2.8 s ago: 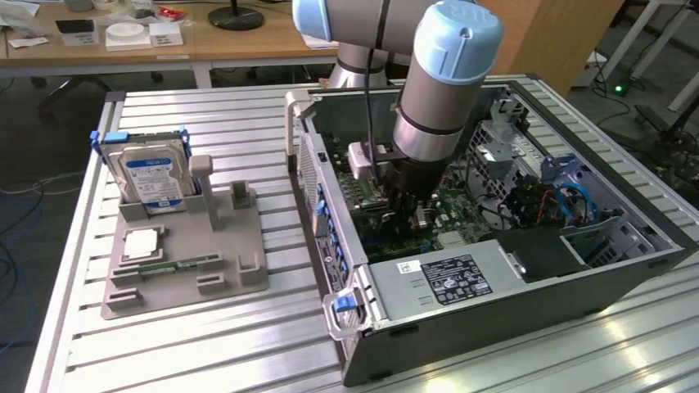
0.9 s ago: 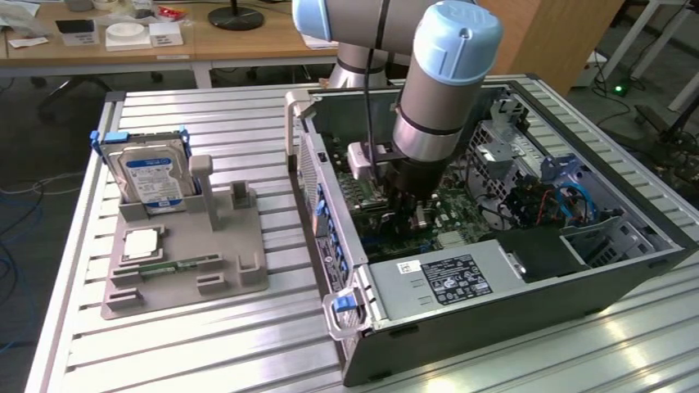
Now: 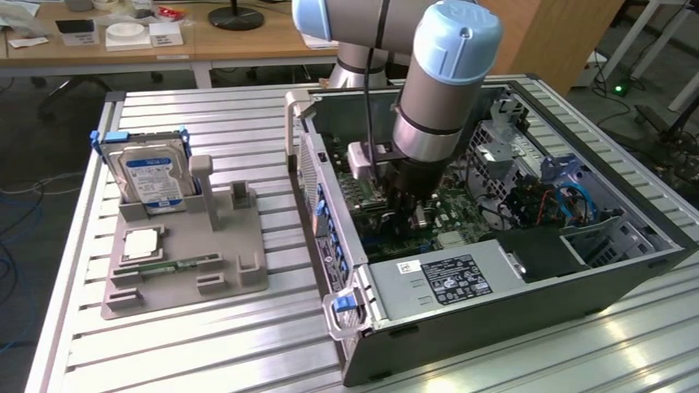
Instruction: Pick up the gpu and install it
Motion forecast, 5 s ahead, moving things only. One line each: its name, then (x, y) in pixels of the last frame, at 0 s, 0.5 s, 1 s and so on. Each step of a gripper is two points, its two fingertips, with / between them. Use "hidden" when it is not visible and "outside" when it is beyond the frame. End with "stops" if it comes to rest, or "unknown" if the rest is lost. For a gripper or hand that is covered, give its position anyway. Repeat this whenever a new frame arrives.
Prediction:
gripper: (391, 224)/(395, 237) (392, 220)/(397, 233) (394, 213)/(399, 227) (397, 204)/(402, 217) (399, 196)/(404, 210) (400, 199)/(403, 208) (401, 203)/(402, 203) (401, 203)/(402, 203) (401, 203)/(402, 203) (401, 203)/(401, 204) (395, 204)/(395, 204)

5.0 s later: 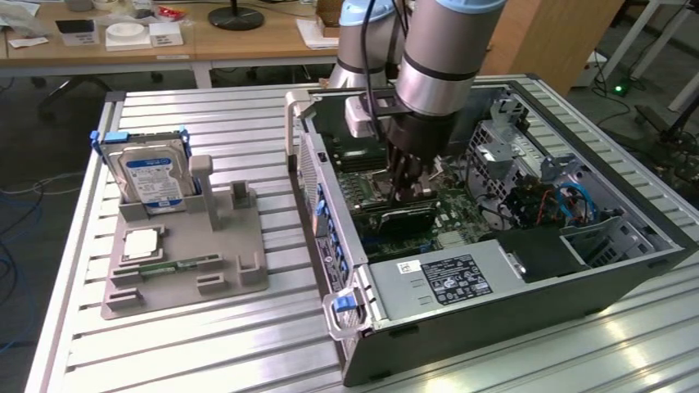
gripper: (395, 204)/(395, 204) (388, 205)/(388, 206) (387, 206)/(387, 206) (387, 206)/(387, 206) (387, 206)/(387, 206) (385, 206)/(385, 206) (383, 207)/(383, 207) (380, 208)/(380, 208) stops

